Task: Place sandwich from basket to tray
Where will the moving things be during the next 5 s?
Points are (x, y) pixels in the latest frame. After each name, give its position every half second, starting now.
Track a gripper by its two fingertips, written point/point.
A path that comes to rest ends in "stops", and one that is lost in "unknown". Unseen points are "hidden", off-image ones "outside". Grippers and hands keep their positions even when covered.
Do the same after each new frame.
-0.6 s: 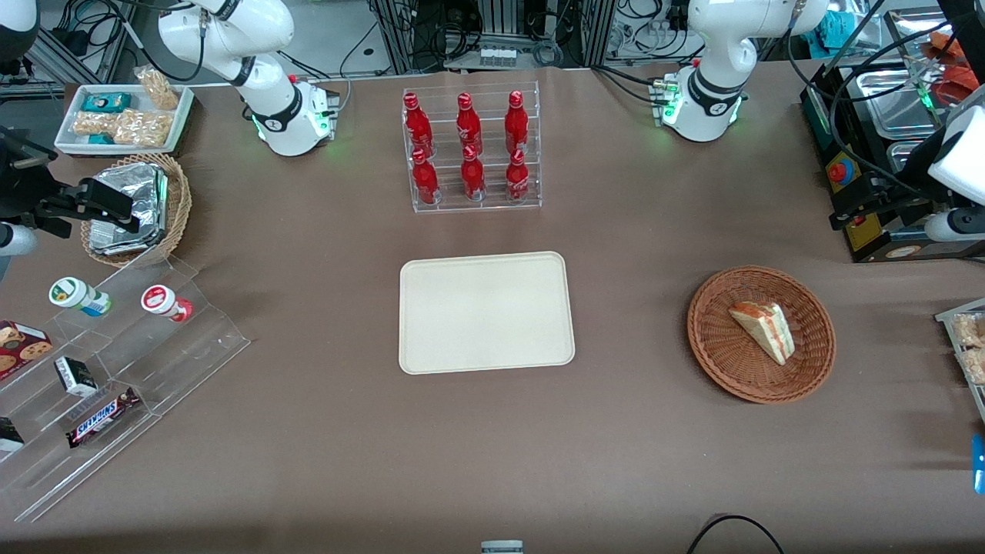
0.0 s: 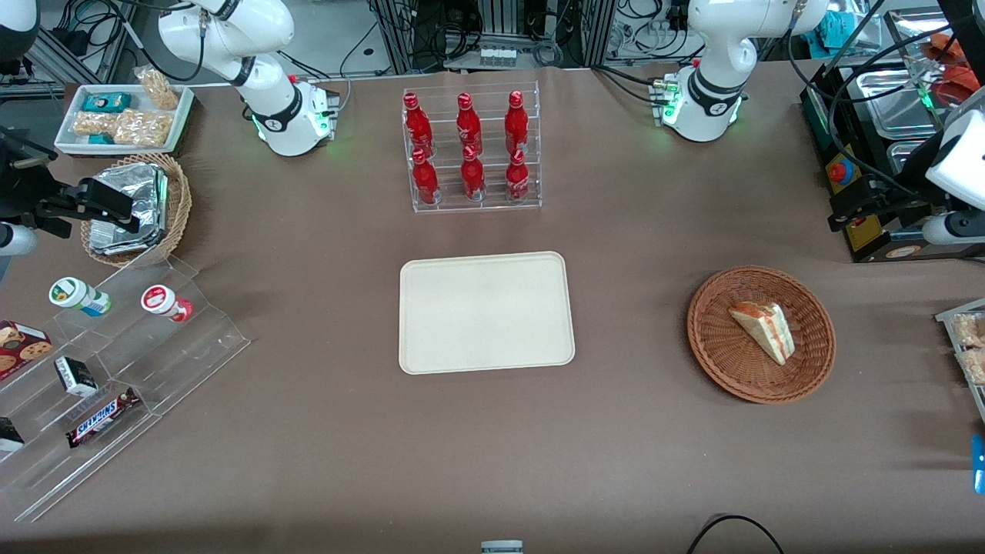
triangular sandwich: (765, 329) (765, 329) (765, 329) (765, 329) (765, 329) (765, 329) (747, 324) (645, 329) (539, 320) (480, 308) (473, 306)
gripper: (834, 226)/(899, 221) (830, 228)/(894, 223) (784, 280)/(838, 275) (761, 311)/(805, 303) (766, 332)/(797, 309) (747, 330)/(766, 310) (757, 310)/(765, 306) (642, 304)/(650, 303) (529, 300)/(536, 299) (471, 290)/(477, 289) (463, 291)/(482, 289)

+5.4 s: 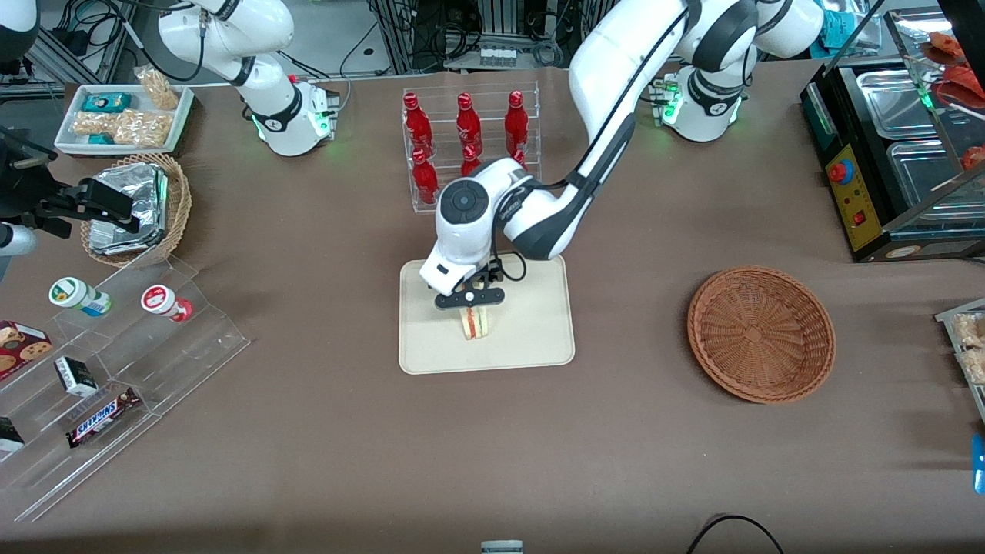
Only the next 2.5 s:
gripper: (446, 290)/(486, 286) (496, 282)/(540, 270) (604, 293)/(652, 286) (689, 261)/(741, 261) (749, 239)/(805, 245) (827, 234)/(889, 239)

